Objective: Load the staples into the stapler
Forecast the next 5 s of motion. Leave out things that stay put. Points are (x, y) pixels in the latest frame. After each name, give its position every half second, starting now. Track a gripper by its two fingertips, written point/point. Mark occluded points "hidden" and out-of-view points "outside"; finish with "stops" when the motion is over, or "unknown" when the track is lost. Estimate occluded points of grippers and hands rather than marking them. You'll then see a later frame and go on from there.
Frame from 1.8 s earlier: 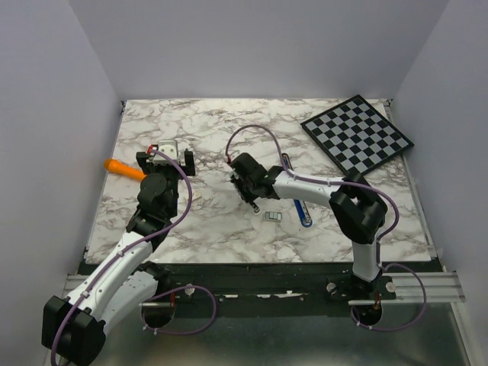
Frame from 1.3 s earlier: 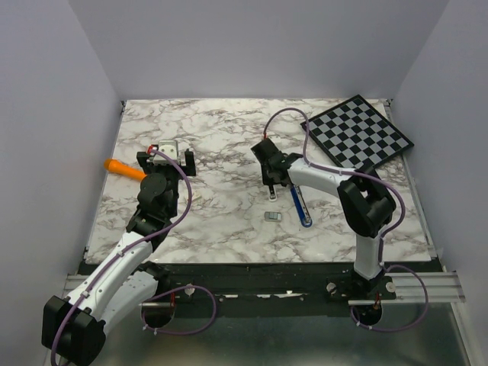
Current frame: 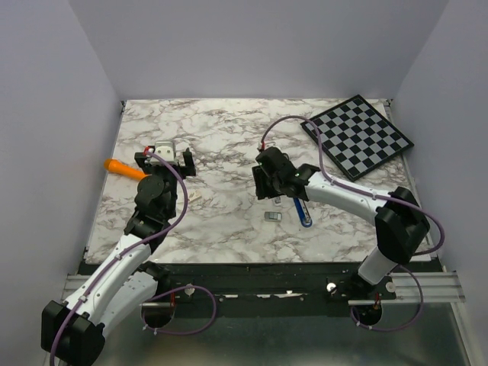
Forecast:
robot's left gripper: (157, 148)/(186, 147) (157, 148)/(187, 147) (158, 148)/(187, 147) (162, 137)/(191, 135) stops
robot's right gripper: (258, 193)/(271, 189) (255, 209)/(267, 206) (258, 217)/(270, 213) (266, 216)/(274, 212) (272, 220)/(276, 218) (272, 221)/(276, 219) (271, 220)/(274, 218) (273, 219)/(274, 218) (273, 215)/(275, 214) (288, 204)/(289, 204) (304, 201)/(305, 201)

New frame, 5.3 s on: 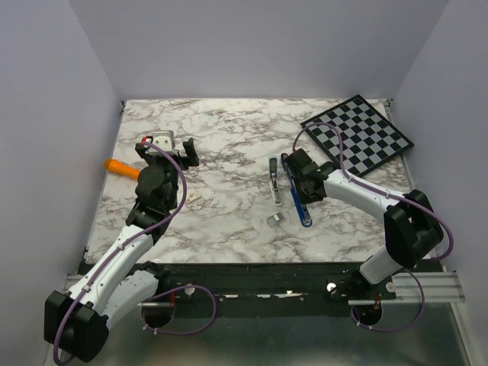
robot's right gripper: (307, 201)/(309, 200) (311, 198)/(318, 197) (305, 201)/(313, 199) (304, 198)/(311, 196) (308, 198)/(312, 197) (309, 198)/(314, 198) (309, 200)/(314, 199) (308, 204)/(314, 202) (310, 204)/(316, 202) stops

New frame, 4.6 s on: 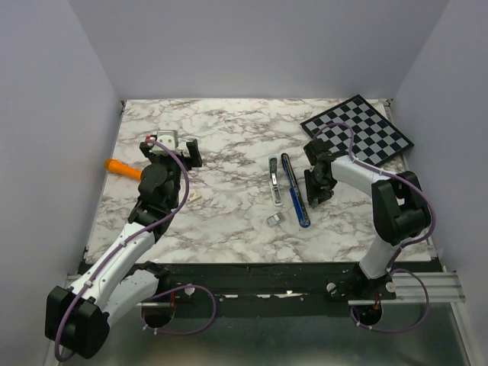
robot's right gripper: (311, 202)/(319, 202) (312, 202)/(319, 201) (311, 204)/(316, 202) (312, 203)/(314, 203) (308, 188)/(310, 188) (297, 196)/(299, 195) (299, 199)/(302, 199) stops

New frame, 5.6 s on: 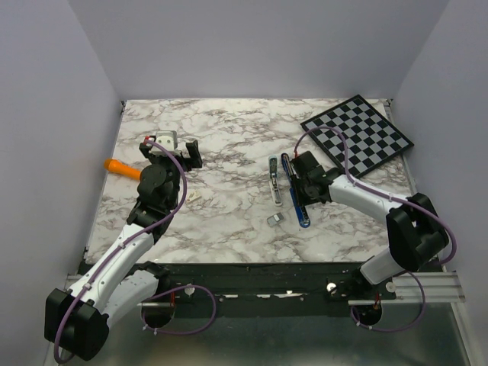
small staple strip: hidden (300, 200) (301, 202) (302, 207) (303, 212) (304, 216) (304, 216) (304, 216) (305, 216) (306, 216) hidden
robot's left gripper: (166, 140)/(195, 140) (165, 140)/(194, 139) (165, 140)/(194, 139) (166, 139)/(195, 139) (165, 139)/(194, 139) (172, 142)/(200, 144) (196, 171)/(221, 178) (212, 195)/(235, 201) (255, 205)/(275, 206) (289, 215)/(302, 213) (302, 219)/(308, 217)
robot's right gripper: (298, 202)/(308, 200) (299, 192)/(311, 191) (301, 198)/(313, 197) (304, 205)/(316, 204) (306, 212)/(319, 211) (298, 186)/(317, 185) (284, 159)/(298, 158) (286, 167)/(290, 166) (293, 160)/(298, 159) (298, 160)/(303, 160) (300, 154)/(304, 154)

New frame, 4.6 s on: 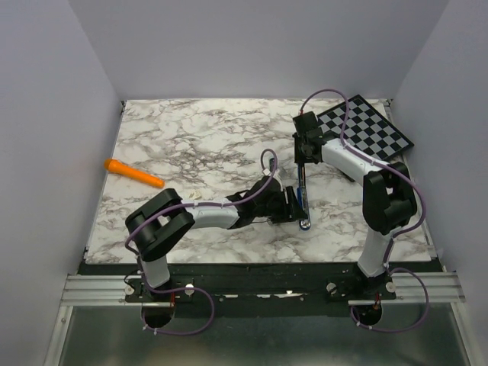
blue stapler: (302, 191) (302, 188) (302, 186) (302, 186) (304, 188) (306, 192) (303, 186) (297, 175) (296, 175) (297, 177) (304, 181)
robot's left gripper: (295, 218)/(307, 216) (301, 221)/(307, 219) (301, 220)/(306, 219) (301, 218)/(305, 217) (303, 215)/(305, 214) (304, 217)/(305, 217) (300, 216)/(302, 216) (299, 214)/(301, 214) (254, 173)/(272, 170) (195, 155)/(222, 155) (182, 145)/(211, 145)
robot's right gripper: (298, 160)/(303, 160) (300, 153)/(305, 153) (300, 154)/(305, 154) (300, 155)/(305, 155) (305, 157)/(310, 158) (307, 168)/(312, 169) (304, 189)/(307, 189) (305, 196)/(314, 197) (294, 174)/(312, 177) (294, 180)/(304, 182) (308, 189)/(315, 189)

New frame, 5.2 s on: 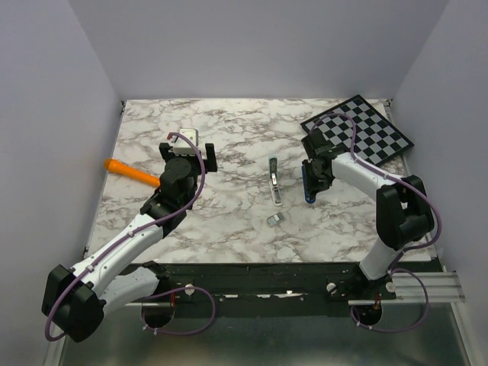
blue stapler: (308, 184) (308, 184) (313, 182) (325, 179) stops
small white and silver stapler: (275, 181) (275, 181) (275, 181) (275, 181) (275, 181) (275, 181) (278, 182) (290, 190) (295, 197) stops
robot's left gripper: (181, 146)/(210, 146) (181, 146)/(209, 147) (178, 145)/(207, 146) (175, 140)/(204, 140) (172, 132)/(201, 132) (169, 135)/(198, 135) (169, 135)/(198, 135) (169, 135)/(199, 135) stops
robot's right gripper: (309, 192)/(315, 192) (309, 192)/(316, 192) (317, 190)/(323, 189) (323, 185)/(338, 184) (281, 182)/(300, 180) (273, 190)/(285, 189) (277, 188)/(280, 187) (291, 199)/(294, 198) (295, 205)/(298, 204) (293, 212)/(304, 210) (281, 205)/(292, 202)

